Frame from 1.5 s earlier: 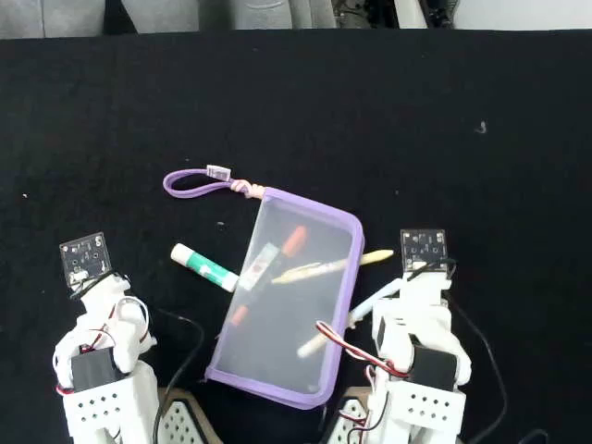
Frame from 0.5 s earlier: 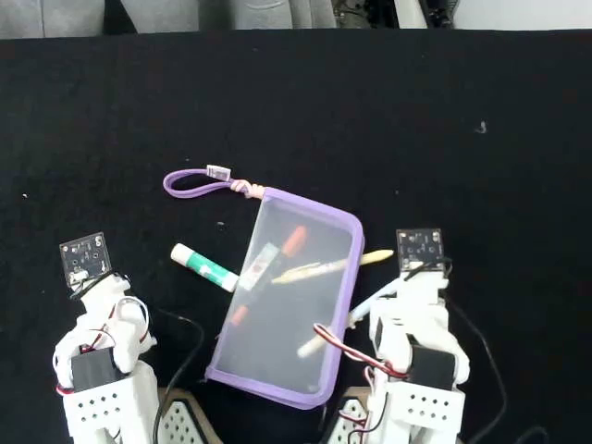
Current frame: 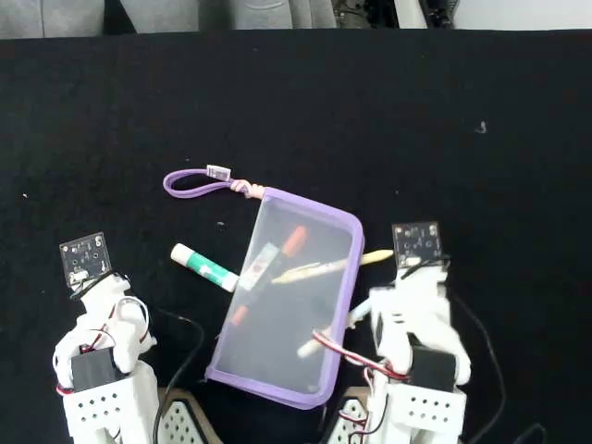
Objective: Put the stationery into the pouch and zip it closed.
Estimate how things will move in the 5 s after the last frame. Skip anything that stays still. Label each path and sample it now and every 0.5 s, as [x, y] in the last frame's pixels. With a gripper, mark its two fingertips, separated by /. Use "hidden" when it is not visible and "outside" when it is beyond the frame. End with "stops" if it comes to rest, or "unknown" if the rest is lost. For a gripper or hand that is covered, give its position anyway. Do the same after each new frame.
purple mesh zipper pouch: [286, 296] [286, 296] [286, 296] [286, 296] [286, 296] [286, 296] [286, 296] [286, 296] [285, 294] [279, 283] [274, 273]
cream and pale blue pen: [351, 317] [351, 317] [351, 317] [351, 317] [351, 317] [351, 317] [351, 317] [351, 317] [350, 316] [347, 310] [344, 305]
right gripper: [410, 268]/[421, 268] [343, 228]/[361, 220] [276, 187]/[302, 173] [209, 146]/[242, 125] [204, 172]/[236, 150] [199, 191]/[230, 168] [195, 189]/[224, 165] [200, 193]/[216, 172] [204, 181]/[211, 170] [219, 110]/[229, 101] [234, 39]/[247, 31]

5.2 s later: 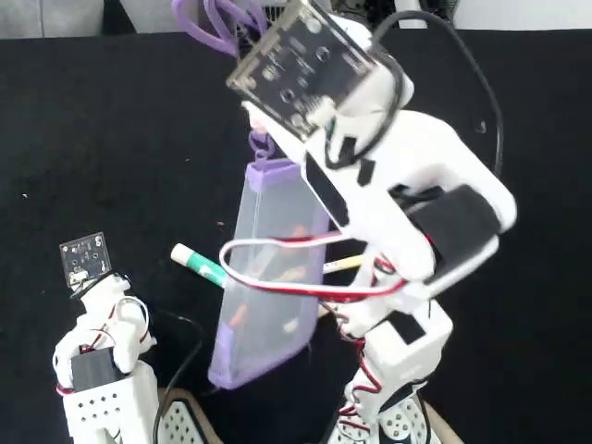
purple mesh zipper pouch: [272, 268] [263, 225] [277, 208] [281, 198] [255, 182] [273, 162] [321, 132] [282, 157] [253, 173] [236, 180] [239, 183]
left gripper: [104, 282]/[113, 279] [107, 282]/[116, 279] [125, 280]/[135, 279] [145, 277]/[166, 284] [166, 247]/[207, 256] [167, 232]/[220, 235] [149, 238]/[206, 232] [164, 239]/[222, 238] [171, 225]/[228, 222] [171, 201]/[228, 191] [144, 196]/[196, 176]
right gripper: [240, 11]/[254, 4] [255, 4]/[280, 1] [265, 0]/[297, 0] [265, 0]/[294, 0] [228, 0]/[253, 0] outside outside [197, 4]/[213, 0] [174, 7]/[190, 2] [137, 13]/[151, 6] [127, 23]/[141, 14]

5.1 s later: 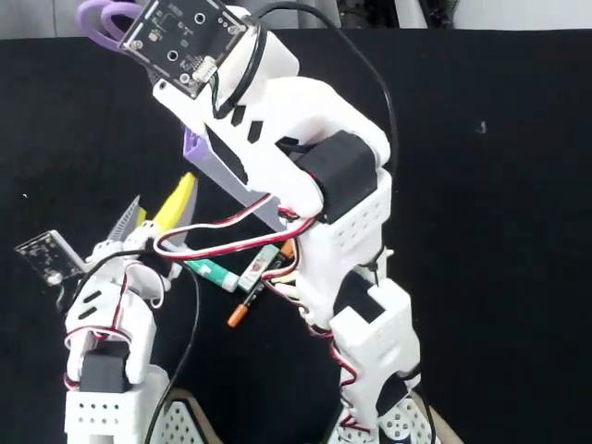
purple mesh zipper pouch: [240, 183] [227, 183] [227, 185] [228, 185] [230, 190] [200, 159] [194, 147] [223, 187] [207, 204] [206, 216] [204, 226]
green and white glue stick: [205, 267] [205, 267] [205, 267] [205, 267] [205, 267] [205, 267] [205, 267] [205, 268] [201, 273] [190, 292] [186, 296]
left gripper: [140, 195]/[191, 173] [180, 194]/[238, 188] [166, 184]/[217, 173] [180, 181]/[226, 168] [199, 168]/[221, 161] [167, 146]/[181, 142] [158, 148]/[176, 147] [197, 174]/[215, 177] [189, 171]/[202, 173] [190, 174]/[204, 176] [177, 171]/[189, 171]
right gripper: [128, 22]/[142, 13] [121, 27]/[135, 18] [120, 26]/[134, 17] [120, 26]/[134, 17] [119, 28]/[133, 19] [168, 15]/[183, 10] [257, 0]/[273, 0] [316, 0]/[333, 0] outside outside [382, 28]/[393, 26]

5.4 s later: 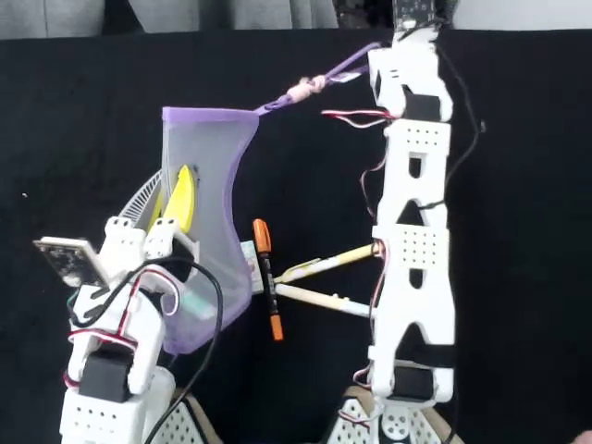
purple mesh zipper pouch: [204, 224] [200, 218] [204, 209] [238, 191] [304, 158] [357, 129] [382, 136] [384, 146] [366, 163] [359, 200] [355, 197]
left gripper: [172, 165]/[185, 166] [167, 161]/[180, 162] [162, 160]/[186, 160] [157, 169]/[199, 168] [146, 179]/[200, 176] [136, 184]/[196, 177] [133, 182]/[191, 173] [144, 186]/[199, 177] [168, 194]/[219, 187] [188, 202]/[239, 201] [208, 219]/[255, 217]
right gripper: [386, 50]/[397, 48] [414, 28]/[426, 27] [448, 9]/[459, 9] outside outside outside outside outside outside [390, 0]/[409, 0] outside

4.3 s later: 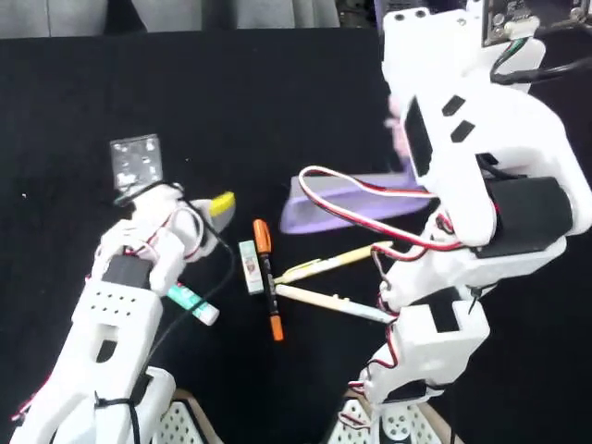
purple mesh zipper pouch: [361, 202] [356, 198] [352, 195] [350, 192] [353, 189] [351, 186] [350, 191] stops
green and white glue stick: [187, 297] [187, 297] [187, 297] [186, 297] [184, 297] [184, 299] [174, 304] [179, 301] stops
white and green eraser: [252, 267] [252, 267] [252, 267] [251, 267] [242, 260] [216, 235] [205, 211] [219, 224] [219, 224] [220, 220] [222, 218]
orange and black marker: [268, 279] [269, 280] [269, 281] [267, 279] [255, 269] [240, 271] [283, 379] [329, 376] [327, 372] stops
left gripper: [179, 195]/[232, 194] [200, 212]/[248, 211] [221, 229]/[264, 227] [232, 246]/[274, 241] [229, 237]/[260, 236] [199, 201]/[230, 199] [165, 145]/[198, 139] [164, 152]/[197, 136] [191, 232]/[227, 201] [198, 233]/[228, 204] [208, 226]/[227, 208]

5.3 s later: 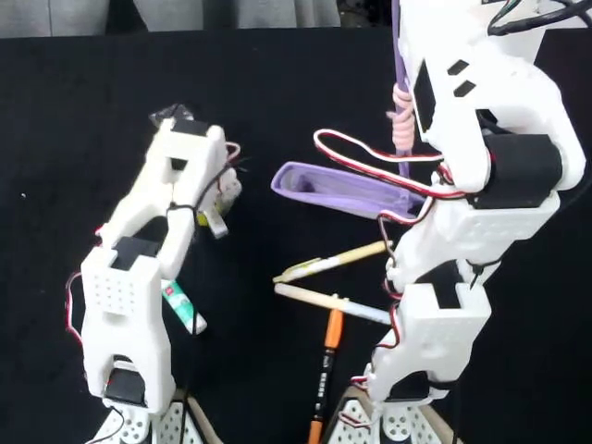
purple mesh zipper pouch: [350, 191] [350, 191] [350, 191] [350, 191] [350, 191] [347, 180] [345, 172] [340, 180] [344, 170] [348, 135] [315, 154]
white and green eraser: [212, 216] [178, 135] [240, 131] [218, 115] [251, 120] [289, 132] [298, 122] [300, 113] hidden [314, 173] hidden
left gripper: [202, 222]/[221, 206] [163, 136]/[184, 120] [225, 117]/[250, 98] [205, 123]/[237, 111] [243, 129]/[278, 124] [277, 135]/[309, 139] [286, 124]/[319, 128] [279, 120]/[316, 123] [247, 123]/[285, 126] [205, 120]/[242, 116] [173, 121]/[207, 111]

